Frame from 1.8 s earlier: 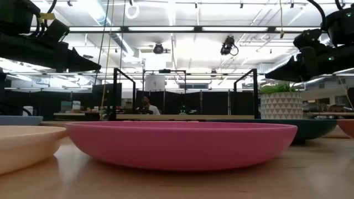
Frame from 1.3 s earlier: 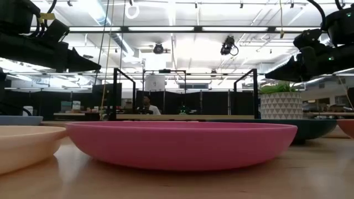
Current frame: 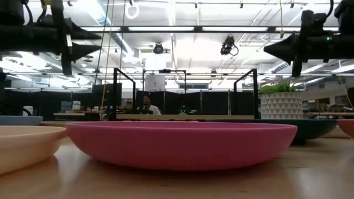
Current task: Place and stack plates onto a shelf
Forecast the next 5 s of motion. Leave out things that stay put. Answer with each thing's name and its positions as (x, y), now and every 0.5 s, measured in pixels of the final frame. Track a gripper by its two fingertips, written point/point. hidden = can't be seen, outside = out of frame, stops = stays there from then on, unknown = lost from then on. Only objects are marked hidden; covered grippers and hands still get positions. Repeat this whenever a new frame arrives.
pink plate: (181, 145) (181, 145) (181, 145) (181, 145) (181, 145) (181, 145) (181, 145) (181, 145) (178, 145) (173, 146) (168, 147)
dark green plate: (272, 130) (272, 130) (272, 130) (272, 130) (272, 130) (272, 130) (272, 130) (273, 130) (253, 121) (219, 105) (185, 89)
peach plate: (19, 147) (19, 147) (19, 147) (19, 147) (19, 147) (19, 147) (19, 147) (19, 147) (18, 147) (15, 146) (12, 146)
robot's left gripper: (102, 46)/(102, 37) (100, 37)/(99, 27) (98, 37)/(97, 27) outside outside outside outside outside outside outside outside
robot's right gripper: (263, 49)/(263, 49) (265, 37)/(265, 37) (247, 24)/(247, 24) (234, 56)/(234, 56) (224, 67)/(224, 69) (221, 68)/(221, 71) (233, 98)/(225, 102) (233, 122)/(227, 122) (232, 127)/(231, 127) (226, 97)/(226, 97) (201, 83)/(202, 83)

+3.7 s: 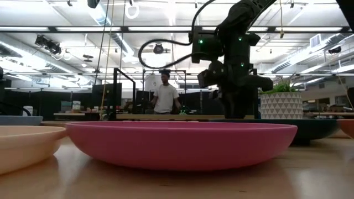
pink plate: (181, 145) (176, 146) (171, 146) (167, 147) (167, 147) (167, 147) (167, 147) (167, 147) (167, 147) (171, 154) (177, 163)
dark green plate: (274, 130) (240, 114) (205, 98) (172, 87) (157, 100) (155, 108) stops
peach plate: (19, 147) (16, 146) (13, 146) (11, 145) (11, 145) (11, 145) (11, 145) (11, 145) (11, 145) hidden hidden
robot's right gripper: (235, 131)/(231, 130) (233, 119)/(232, 119) (218, 88)/(218, 88) (190, 88)/(190, 88) (177, 102)/(178, 102) (174, 109)/(176, 110) (181, 79)/(184, 81) (186, 85)/(188, 88) (198, 126)/(204, 128) (199, 133)/(203, 134) (209, 114)/(209, 114)

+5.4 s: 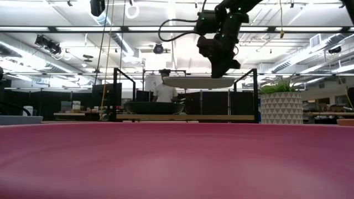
pale green plate: (199, 82) (213, 97) (219, 107) (215, 110) stops
robot's right gripper: (212, 83)/(213, 83) (209, 90)/(209, 90) (209, 103)/(209, 103) (206, 99)/(205, 97) (207, 102)/(205, 103) (212, 114)/(210, 115) (217, 101)/(215, 102) (215, 59)/(213, 70) (221, 72)/(220, 84) (199, 86)/(204, 98) (215, 117)/(216, 124)

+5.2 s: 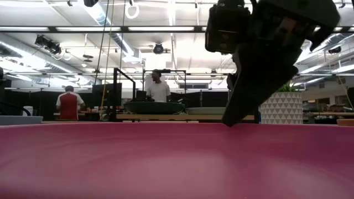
pink plate: (177, 163) (252, 80) (253, 144) (237, 137) (200, 101) (163, 65) (156, 93) (154, 99) (153, 102) stops
robot's right gripper: (225, 124)/(222, 129) (232, 141)/(232, 140) (224, 135)/(225, 135) (219, 133)/(219, 133) (200, 84)/(200, 84) (180, 66)/(180, 66) (172, 91)/(172, 91) (173, 86)/(176, 87) (149, 41)/(148, 44) (110, 66)/(110, 71) (86, 108)/(89, 108)

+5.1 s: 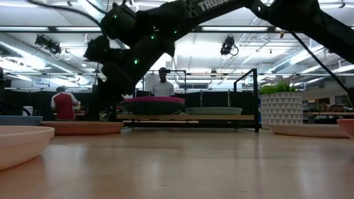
orange plate: (82, 128) (94, 127) (129, 113) (154, 71) (180, 71) (201, 89) (211, 99) (214, 105) stops
robot's left gripper: outside outside outside outside outside outside outside (96, 38)/(103, 30) (107, 72)/(116, 63) (114, 76)/(120, 68) (119, 84)/(124, 80)
robot's right gripper: (87, 115)/(90, 114) (107, 134)/(107, 133) (133, 112)/(133, 112) (159, 29)/(158, 30) (183, 23)/(183, 23) (197, 85)/(197, 85) (206, 104)/(207, 104) (199, 77)/(201, 79) (196, 60)/(199, 63) (197, 57)/(199, 61) (195, 57)/(197, 60)

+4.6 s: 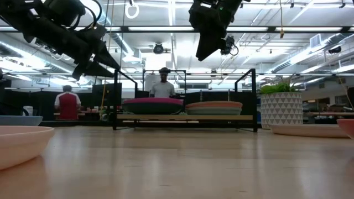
robot's left gripper: (115, 76)/(120, 68) (119, 86)/(124, 82) (108, 92)/(114, 90) (120, 79)/(125, 77) (124, 78)/(127, 71) (121, 83)/(124, 78) (117, 84)/(121, 81) (105, 74)/(105, 67) (104, 31)/(103, 18) (113, 3)/outside outside
robot's right gripper: (197, 57)/(199, 61) (195, 57)/(197, 60) (194, 56)/(197, 59) (190, 54)/(193, 57) (197, 58)/(199, 61) (215, 91)/(215, 92) (217, 101)/(216, 101) (217, 100)/(218, 101) (186, 63)/(186, 68) (155, 16)/(155, 26) (248, 29)/(237, 43)

